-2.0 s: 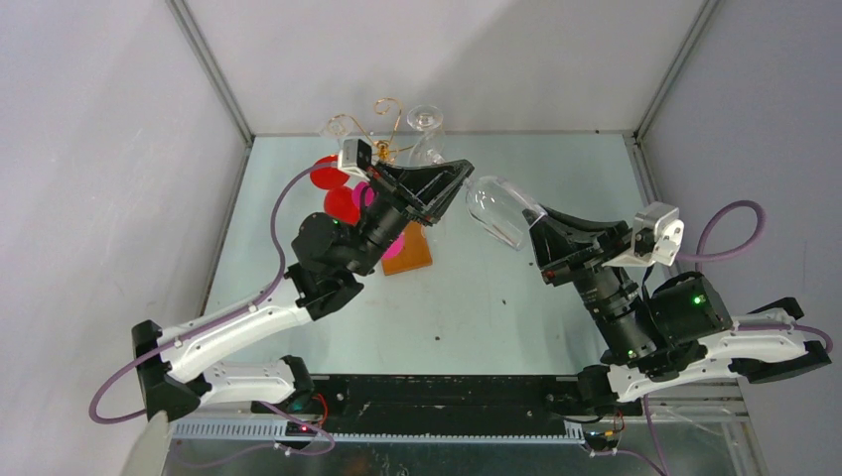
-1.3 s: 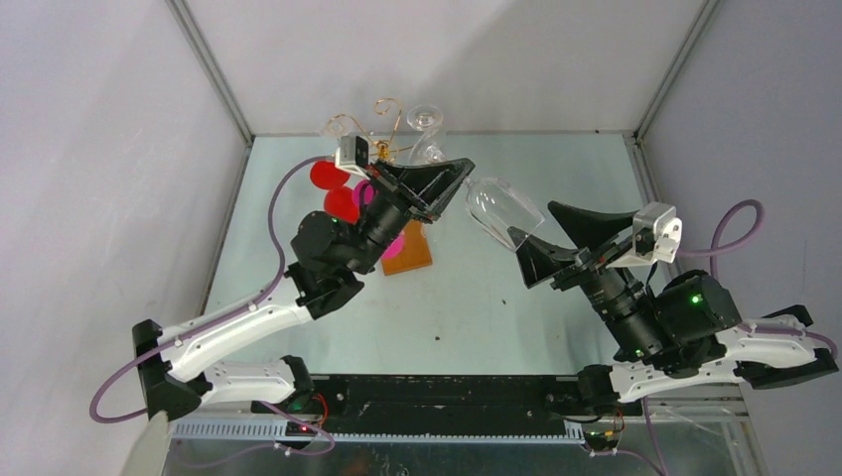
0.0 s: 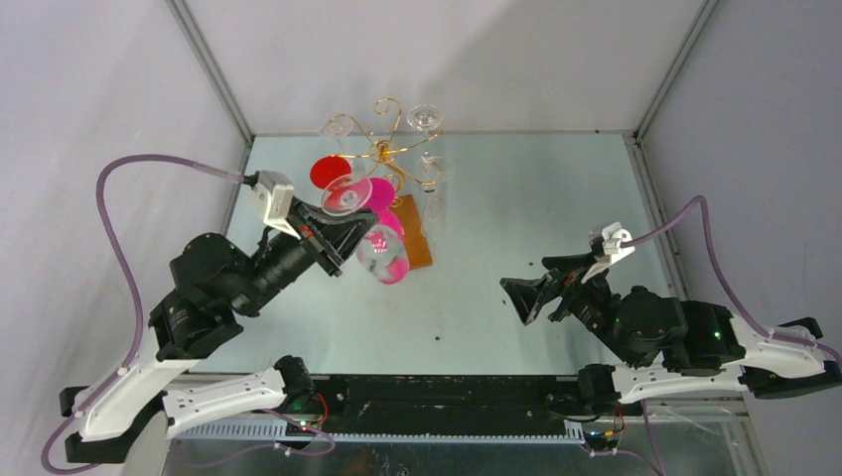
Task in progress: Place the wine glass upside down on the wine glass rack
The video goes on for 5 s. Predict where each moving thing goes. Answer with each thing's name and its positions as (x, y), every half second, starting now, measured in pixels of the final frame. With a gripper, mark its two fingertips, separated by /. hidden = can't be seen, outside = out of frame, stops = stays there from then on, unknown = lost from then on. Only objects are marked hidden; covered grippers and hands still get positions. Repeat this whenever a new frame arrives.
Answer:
clear wine glass: (368, 233) (377, 276) (382, 304) (386, 314) (388, 317) (387, 319) (387, 320) (387, 322) (398, 319) (414, 314) (431, 311)
robot's left gripper: (378, 213)/(378, 213) (385, 269)/(385, 269) (397, 300)/(397, 300) (404, 312)/(404, 312) (403, 316)/(403, 316) (402, 319)/(402, 319) (402, 320)/(402, 320) (401, 323)/(401, 323) (401, 323)/(401, 323) (393, 292)/(402, 340) (390, 299)/(404, 339)
robot's right gripper: (501, 278)/(540, 258) (481, 307)/(516, 287) (456, 314)/(485, 297) (417, 319)/(435, 309) (394, 316)/(406, 311) (399, 309)/(401, 308) (397, 312)/(401, 312) (393, 319)/(397, 319) (398, 319)/(399, 319) (412, 317)/(412, 317) (444, 305)/(444, 305)

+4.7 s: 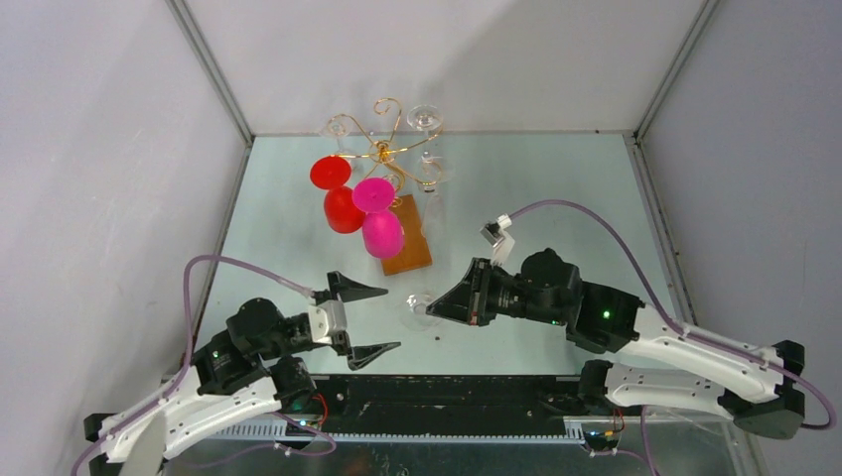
clear wine glass: (422, 312) (439, 311) (447, 311) (442, 313) (437, 312) (434, 310) (426, 309) (400, 304) (374, 298) (354, 287) (323, 268)
robot's left gripper: (389, 292)/(401, 340) (386, 310)/(406, 338) (390, 322)/(407, 336) (417, 324)/(420, 326) (418, 315)/(418, 315) (425, 315)/(425, 315) (422, 316)/(422, 316) (401, 307)/(401, 307) (375, 298)/(375, 298) (359, 291)/(359, 291) (331, 272)/(331, 272)
robot's right gripper: (428, 308)/(428, 308) (457, 303)/(457, 303) (454, 310)/(454, 310) (444, 314)/(444, 314) (440, 312)/(440, 312) (438, 311)/(438, 311) (429, 312)/(444, 306) (430, 309)/(453, 302) (433, 313)/(456, 306) (435, 317)/(458, 310) (436, 318)/(460, 311)

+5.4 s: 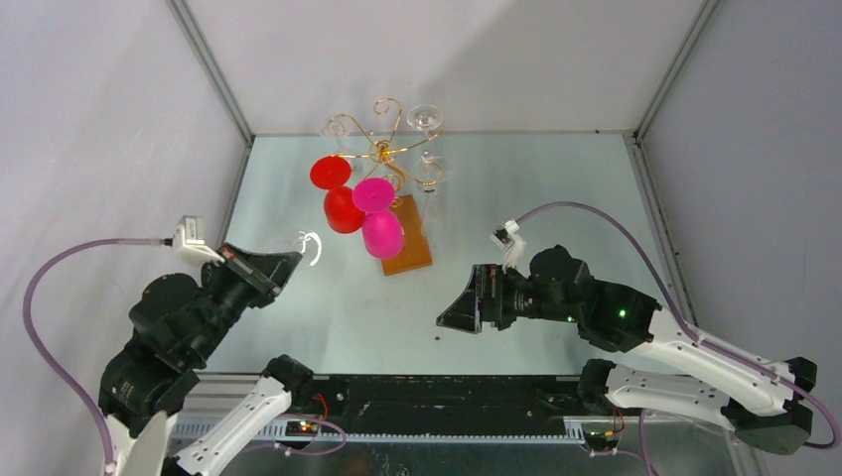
clear wine glass: (295, 251) (290, 208) (286, 167) (286, 130) (298, 102) (324, 95) (347, 98) (365, 105) (375, 112) (385, 120) (389, 113)
robot's left gripper: (298, 252)/(298, 252) (299, 212)/(299, 212) (294, 167)/(294, 167) (291, 126)/(291, 126) (303, 92)/(303, 92) (331, 74)/(331, 74) (359, 84)/(359, 84) (369, 93)/(369, 93) (374, 99)/(374, 99) (386, 110)/(386, 110) (389, 103)/(389, 103)

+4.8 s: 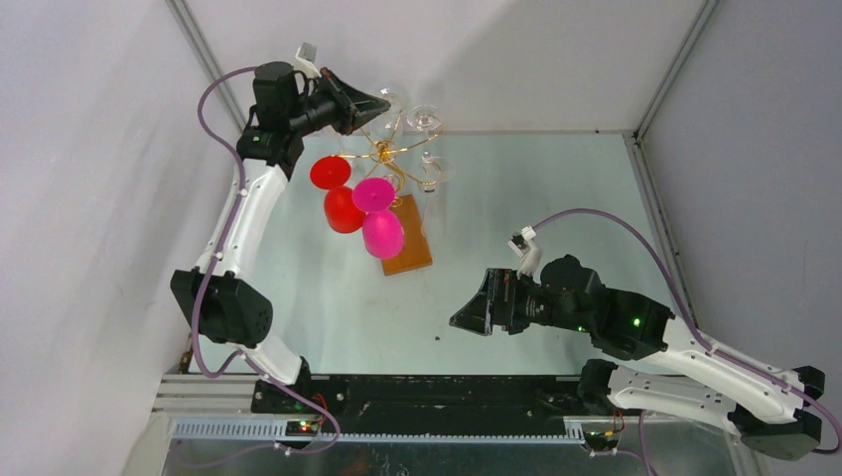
robot's left gripper: (388, 104)/(388, 104) (392, 100)/(392, 100) (394, 88)/(394, 88) (391, 90)/(391, 90) (383, 94)/(383, 94) (378, 94)/(378, 94) (375, 98)/(376, 96) (374, 102)/(377, 95) (373, 108)/(378, 91) (370, 115)/(377, 93) (371, 115)/(380, 91)

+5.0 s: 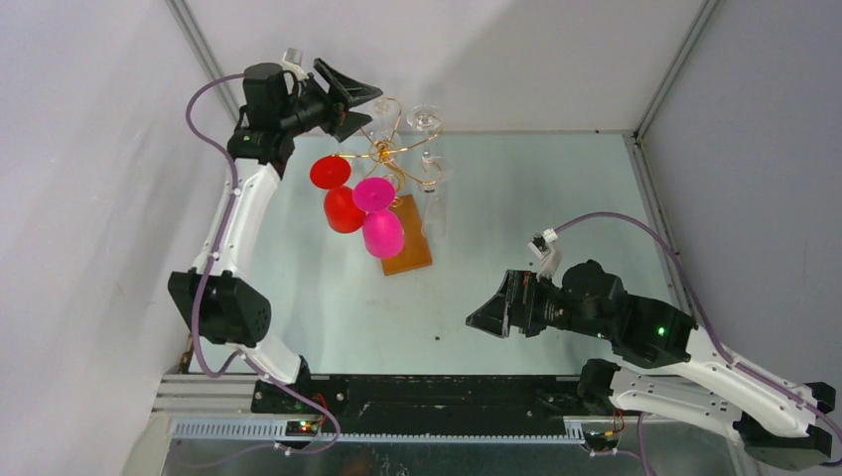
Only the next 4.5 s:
robot's left gripper: (371, 115)/(380, 91) (370, 109)/(377, 85) (342, 118)/(357, 99) (285, 158)/(319, 144) (246, 209)/(286, 191) (262, 237)/(299, 219) (275, 226)/(308, 210) (259, 225)/(295, 212) (265, 230)/(301, 221) (282, 237)/(318, 234)
robot's right gripper: (468, 319)/(494, 315) (470, 318)/(496, 314) (470, 318)/(496, 315) (467, 318)/(494, 315) (464, 319)/(492, 315) (465, 301)/(495, 301) (519, 256)/(551, 268) (555, 253)/(595, 256) (571, 254)/(610, 260) (559, 246)/(597, 248)

